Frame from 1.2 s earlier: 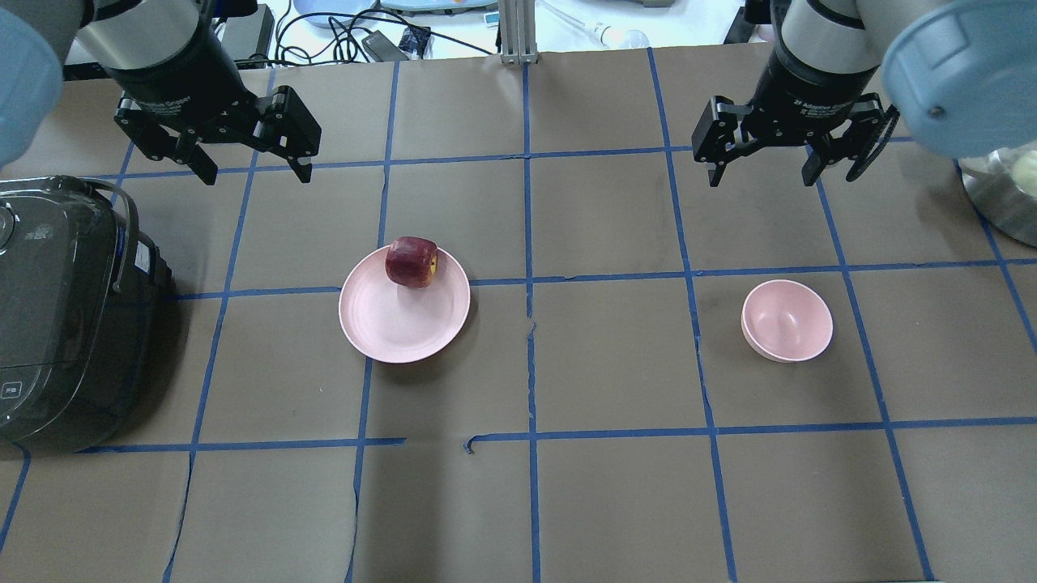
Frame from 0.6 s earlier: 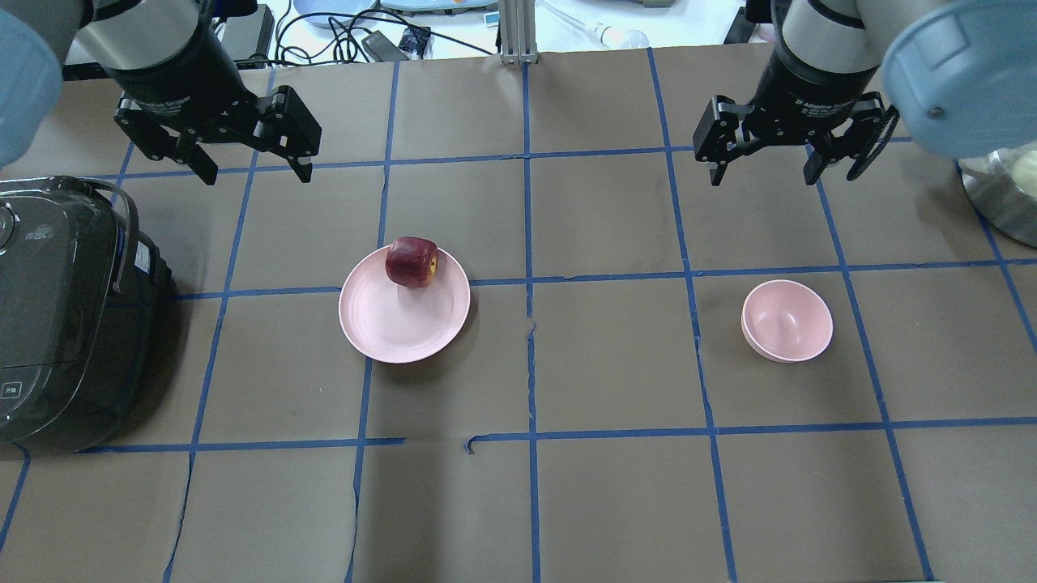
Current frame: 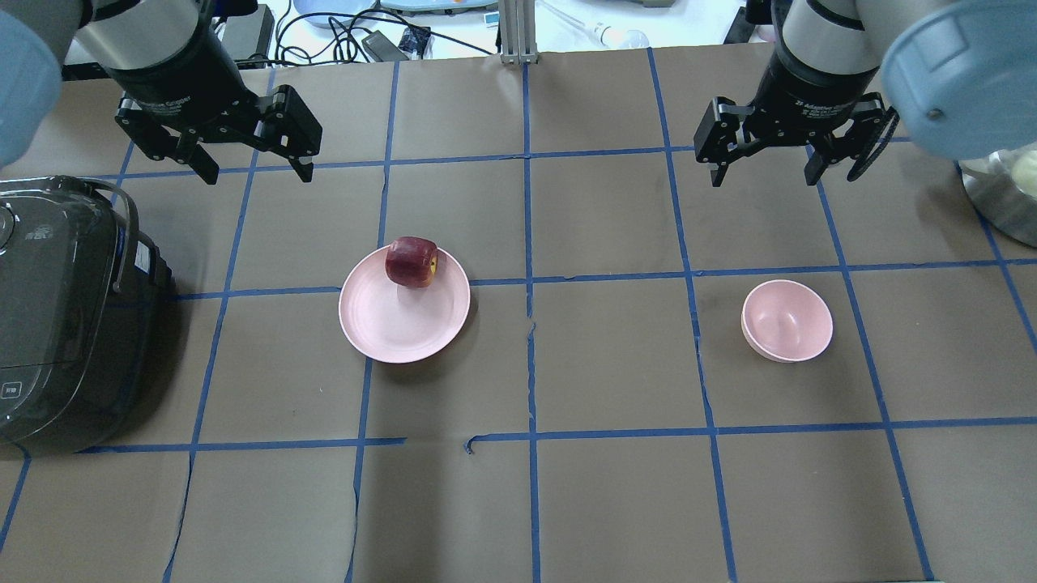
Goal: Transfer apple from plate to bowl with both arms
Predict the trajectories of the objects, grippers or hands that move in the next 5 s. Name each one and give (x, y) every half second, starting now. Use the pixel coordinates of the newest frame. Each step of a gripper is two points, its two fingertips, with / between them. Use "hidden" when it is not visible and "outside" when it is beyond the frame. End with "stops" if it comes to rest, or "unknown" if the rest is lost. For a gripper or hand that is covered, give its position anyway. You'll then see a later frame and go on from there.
dark red apple: (412, 262) (412, 262) (412, 262) (412, 262) (412, 262) (412, 262) (411, 262) (411, 262) (410, 262) (400, 254) (391, 246)
small pink bowl: (786, 321) (786, 321) (786, 321) (786, 321) (786, 321) (786, 321) (786, 321) (786, 321) (785, 320) (753, 310) (715, 303)
robot's left gripper: (220, 178)/(307, 175) (224, 183)/(309, 180) (225, 185)/(310, 181) (225, 184)/(310, 181) (262, 176)/(339, 173) (345, 229)/(407, 229) (376, 255)/(433, 256) (385, 257)/(439, 259) (387, 260)/(435, 263) (386, 250)/(429, 253) (371, 240)/(415, 243)
robot's right gripper: (719, 178)/(805, 177) (719, 179)/(806, 178) (719, 180)/(806, 178) (721, 180)/(807, 179) (744, 182)/(829, 180) (806, 217)/(880, 212) (790, 283)/(854, 279) (789, 314)/(848, 308) (791, 334)/(828, 331) (807, 324)/(811, 324) (743, 314)/(747, 314)

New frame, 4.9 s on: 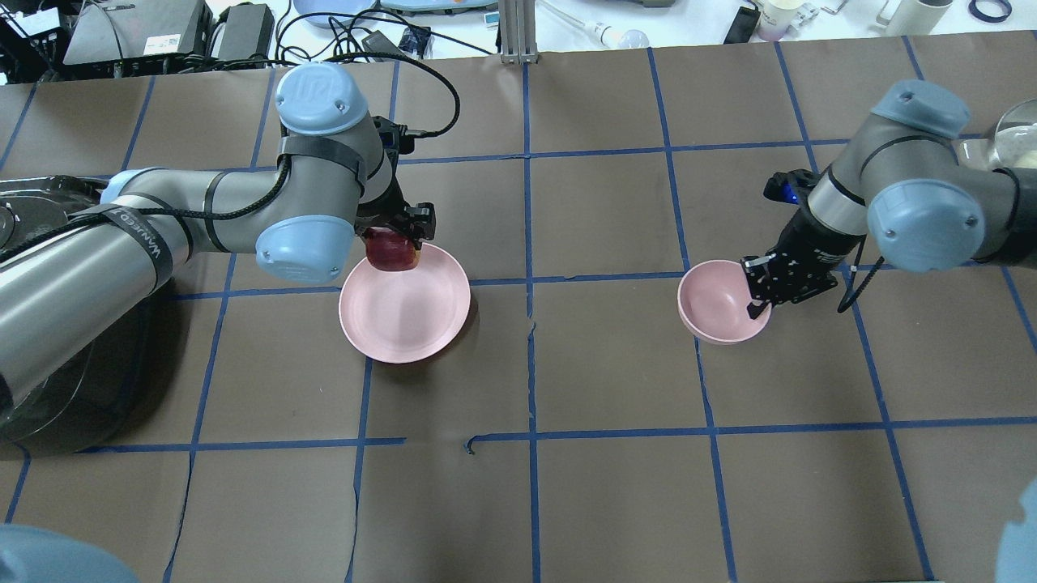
dark red apple: (392, 246) (377, 244) (401, 246) (449, 250) (520, 270) (571, 307) (590, 324) (601, 334) (598, 336) (592, 336) (588, 337)
small pink bowl: (724, 301) (633, 315) (598, 323) stops
robot's left gripper: (373, 241)/(417, 244) (346, 237)/(392, 240) (368, 232)/(416, 233) (416, 241)/(466, 238) (494, 264)/(545, 256) (548, 303)/(597, 294) (560, 317)/(608, 309) (568, 329)/(617, 321) (550, 306)/(615, 299) (453, 259)/(523, 253) (293, 206)/(369, 205)
robot's right gripper: (754, 313)/(758, 313) (648, 328)/(651, 329) (627, 340)/(630, 341) (616, 327)/(652, 334) (658, 270)/(723, 277) (721, 218)/(794, 228) (742, 173)/(822, 184) (725, 182)/(810, 187) (729, 171)/(818, 175) (711, 174)/(800, 175) (709, 175)/(798, 175)

